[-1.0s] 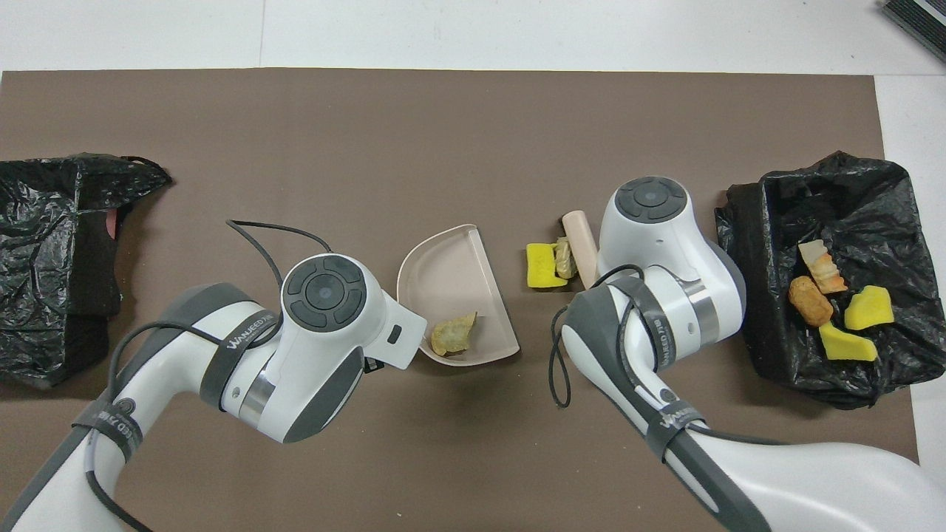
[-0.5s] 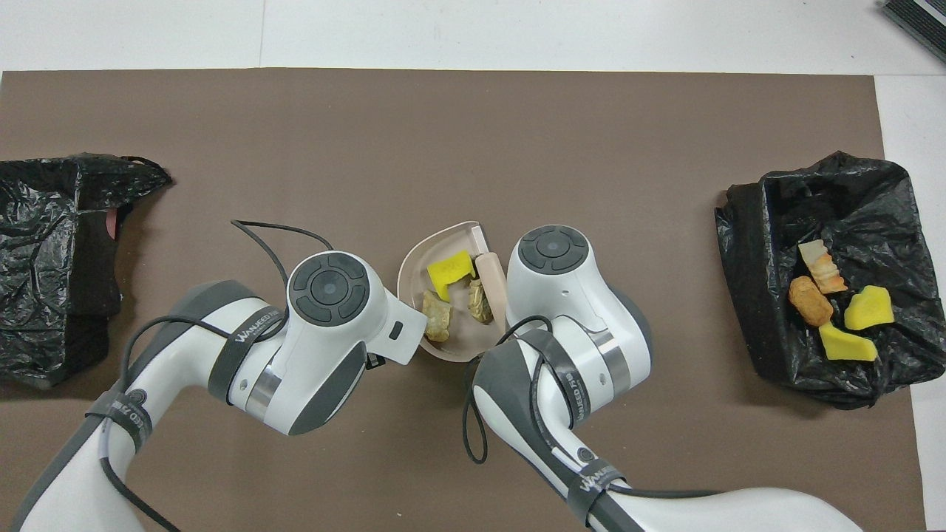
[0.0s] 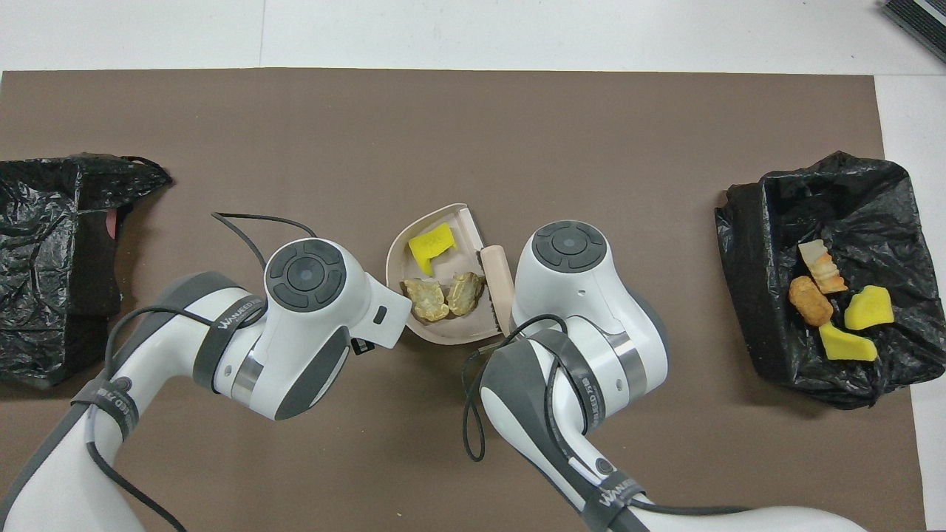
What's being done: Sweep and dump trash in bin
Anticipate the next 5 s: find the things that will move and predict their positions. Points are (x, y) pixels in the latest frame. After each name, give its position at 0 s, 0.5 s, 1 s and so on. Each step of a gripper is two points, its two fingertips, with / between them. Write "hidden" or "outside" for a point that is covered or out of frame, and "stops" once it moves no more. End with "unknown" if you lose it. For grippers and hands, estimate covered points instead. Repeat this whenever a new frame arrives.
beige dustpan: (435, 282) (421, 269) (358, 245) (269, 231) (170, 238) (113, 243) (41, 239) (4, 236) hidden hidden (22, 266)
beige hand brush: (506, 318) (532, 325) (493, 406) (458, 449) stops
yellow sponge piece: (430, 245) (414, 234) (358, 208) (276, 191) (185, 196) (148, 202) hidden hidden (4, 202) (4, 208) hidden
small pastry piece: (426, 299) (405, 288) (340, 262) (249, 246) (153, 250) (111, 254) hidden hidden (13, 259) (13, 257) hidden
small pastry piece: (464, 293) (441, 279) (377, 258) (287, 247) (190, 255) (148, 263) hidden hidden (34, 288) (34, 288) hidden
robot's left gripper: (357, 317)/(351, 301) (338, 305)/(333, 288) (266, 270)/(262, 251) (166, 242)/(165, 222) (33, 243)/(36, 222) outside outside outside outside outside outside
robot's right gripper: (534, 376)/(519, 380) (554, 404)/(537, 407) (509, 485)/(492, 486) (466, 521)/(451, 522) (471, 518)/(448, 520) (495, 438)/(437, 433) (612, 300)/(554, 294) (773, 253)/(706, 235) (883, 268)/(797, 246) stops

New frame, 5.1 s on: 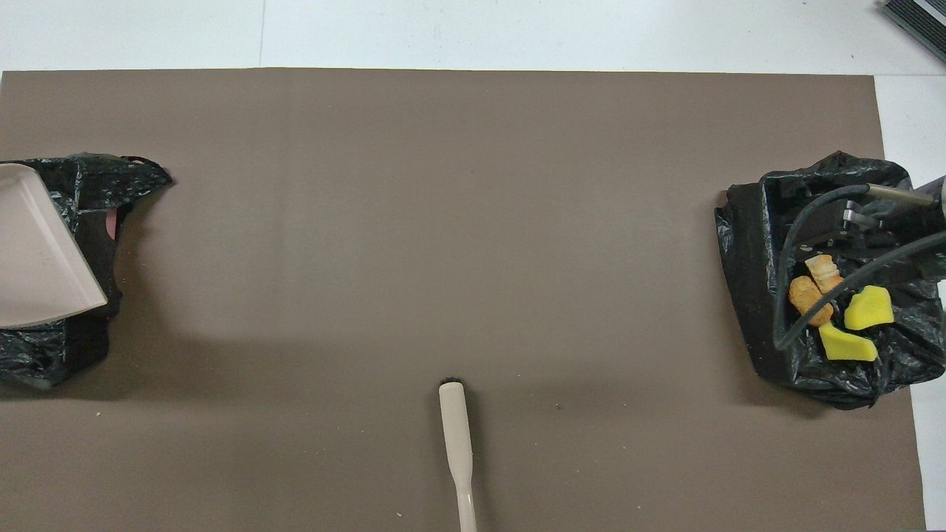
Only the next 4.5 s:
beige dustpan: (33, 254) (135, 254) (263, 245) (388, 239) (452, 251) (457, 256) stops
robot's left gripper: outside (33, 329)/(14, 314) (210, 323)/(189, 314) (369, 314)/(350, 310) (452, 330)/(433, 328) (459, 305)/(412, 306) (379, 260)/(322, 270) (242, 225)/(182, 227) (104, 233)/(29, 232) (73, 248)/outside

